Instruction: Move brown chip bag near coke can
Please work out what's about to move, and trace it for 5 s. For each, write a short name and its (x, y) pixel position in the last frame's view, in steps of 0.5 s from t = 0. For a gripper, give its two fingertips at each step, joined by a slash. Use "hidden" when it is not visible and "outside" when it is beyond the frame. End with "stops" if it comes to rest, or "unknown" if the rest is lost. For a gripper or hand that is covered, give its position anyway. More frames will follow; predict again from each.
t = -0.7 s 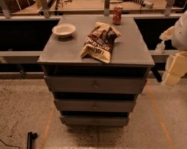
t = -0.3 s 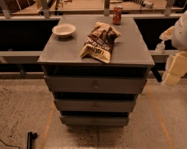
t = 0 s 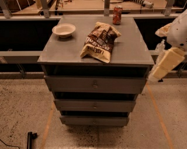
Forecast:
brown chip bag: (100, 42) (100, 42) (100, 42) (100, 42) (100, 42) (100, 42) (100, 42) (100, 41) (99, 40) (100, 40) (103, 39)
robot gripper: (150, 79)/(156, 33) (120, 67)/(133, 33) (109, 61)/(125, 31) (106, 57)/(126, 29) (94, 58)/(114, 32) (81, 57)/(102, 36) (79, 54)/(101, 38) (83, 51)/(100, 40) (88, 48)/(98, 42) (92, 45)/(96, 43) (95, 44)/(99, 41)

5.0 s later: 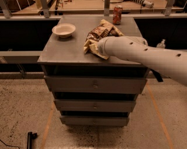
brown chip bag: (103, 39) (110, 31) (117, 24) (126, 23) (126, 22) (129, 22) (132, 21) (133, 22) (129, 24) stops
robot gripper: (95, 44)/(99, 41) (102, 35)/(106, 33) (110, 26)/(114, 24) (119, 24)/(122, 22) (119, 23)/(123, 21) (123, 23)/(126, 21) (126, 23)/(130, 21) (127, 23)/(130, 21) (123, 25)/(127, 23) (121, 25)/(128, 22) (117, 25)/(133, 19)

